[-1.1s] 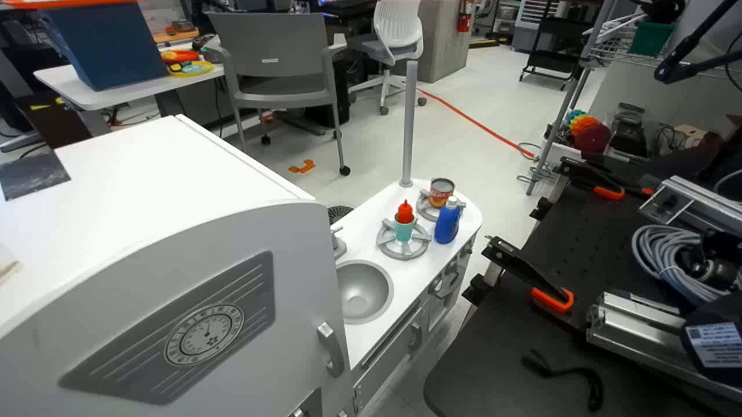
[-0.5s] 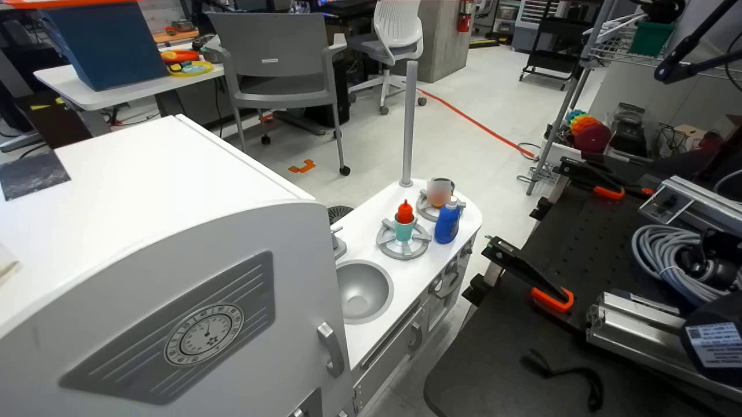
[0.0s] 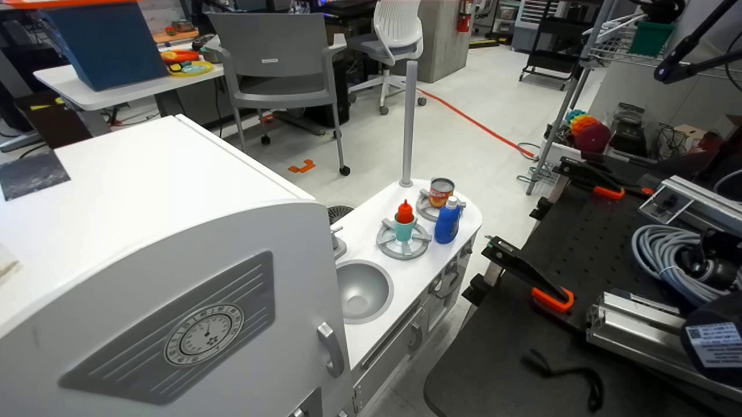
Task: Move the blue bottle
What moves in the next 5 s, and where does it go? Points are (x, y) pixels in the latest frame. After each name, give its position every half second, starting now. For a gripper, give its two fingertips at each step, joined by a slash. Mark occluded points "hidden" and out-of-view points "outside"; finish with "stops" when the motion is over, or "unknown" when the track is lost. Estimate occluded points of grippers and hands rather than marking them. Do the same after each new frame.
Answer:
blue bottle: (448, 221) (448, 221) (448, 221) (448, 221) (448, 221) (448, 221) (447, 220) (437, 201) (421, 174) (404, 173) (387, 190)
gripper: outside (583, 6)/(571, 12) (518, 102)/(499, 120) (487, 148)/(471, 170) (475, 175)/(463, 201) (458, 190)/(448, 212) (449, 200)/(445, 209) (431, 182)/(427, 190) (422, 154)/(417, 161) (406, 154)/(401, 161) (390, 173)/(386, 180)

